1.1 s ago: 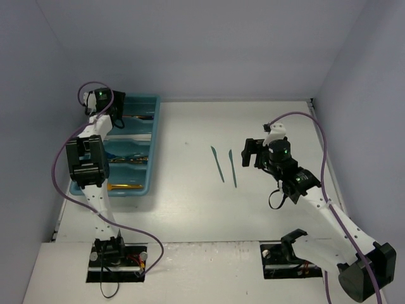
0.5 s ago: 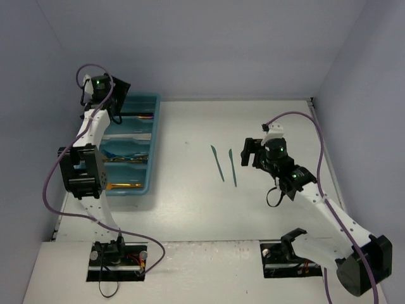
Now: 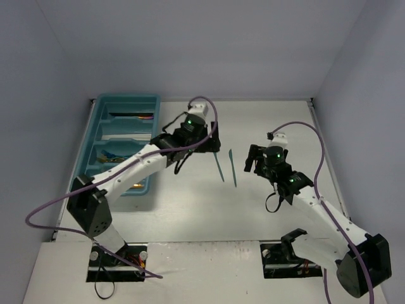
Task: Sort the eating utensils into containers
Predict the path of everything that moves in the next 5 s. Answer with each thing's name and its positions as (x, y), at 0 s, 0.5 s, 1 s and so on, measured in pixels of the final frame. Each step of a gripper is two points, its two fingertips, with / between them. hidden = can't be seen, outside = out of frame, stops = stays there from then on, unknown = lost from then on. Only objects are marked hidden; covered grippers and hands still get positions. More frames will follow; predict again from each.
teal plastic knife: (217, 163) (217, 163) (217, 163) (213, 163) (199, 151) (142, 107) (132, 111) (132, 114) stops
robot's left gripper: (201, 142)/(218, 143) (208, 162)/(224, 163) (212, 163)/(223, 164) (213, 163)/(215, 163) (199, 151)/(199, 151) (145, 103)/(145, 103) (130, 102)/(130, 102) (128, 103)/(128, 103) (130, 101)/(131, 97) (132, 95)/(136, 88) (131, 134)/(142, 130)
robot's right gripper: (247, 161)/(264, 164) (255, 166)/(272, 170) (256, 168)/(273, 173) (256, 169)/(273, 174) (256, 169)/(274, 174) (256, 169)/(274, 174) (256, 170)/(274, 175) (256, 172)/(273, 177) (255, 172)/(273, 177) (246, 174)/(263, 177) (232, 165)/(242, 165)

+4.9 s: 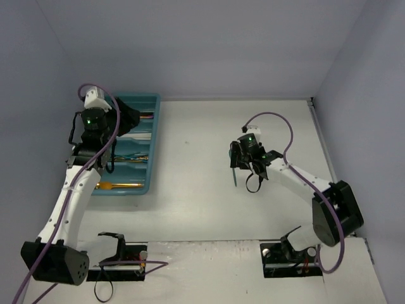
teal plastic knife: (233, 167) (233, 167) (231, 167) (211, 153) (194, 152) (189, 153) (186, 150) (144, 117) (132, 104) (133, 110) (132, 113)
robot's left gripper: (129, 119)/(139, 113) (134, 159)/(146, 157) (137, 164)/(148, 163) (149, 162)/(161, 160) (181, 149)/(193, 148) (191, 152)/(195, 152) (192, 151)/(192, 151) (148, 116)/(148, 116) (129, 102)/(129, 102) (125, 106)/(128, 93) (89, 92)/(104, 80)
robot's right gripper: (234, 163)/(245, 163) (229, 169)/(237, 169) (231, 172)/(232, 172) (217, 164)/(217, 164) (194, 161)/(194, 161) (190, 161)/(191, 161) (187, 162)/(197, 158) (203, 164)/(221, 159) (219, 167)/(238, 163) (222, 167)/(241, 164) (236, 160)/(257, 158)

